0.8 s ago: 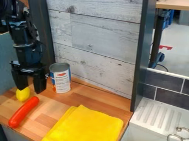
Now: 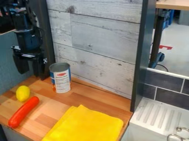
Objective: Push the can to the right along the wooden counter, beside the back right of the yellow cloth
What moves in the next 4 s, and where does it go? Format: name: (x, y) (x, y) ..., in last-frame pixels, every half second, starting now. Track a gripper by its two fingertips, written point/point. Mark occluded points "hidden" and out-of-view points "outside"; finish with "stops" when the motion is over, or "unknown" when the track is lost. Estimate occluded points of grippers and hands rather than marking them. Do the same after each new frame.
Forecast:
blue and white tin can: (61, 78) (61, 78) (61, 78) (61, 78) (61, 78) (63, 78) (85, 86) (103, 93) (110, 96)
black robot gripper: (36, 76)/(24, 73) (31, 65)/(20, 61) (31, 67)/(21, 63) (35, 70)/(26, 64) (41, 71)/(31, 65) (46, 75)/(36, 69) (69, 82)/(60, 76) (86, 85)/(76, 79) (81, 80)/(71, 76)

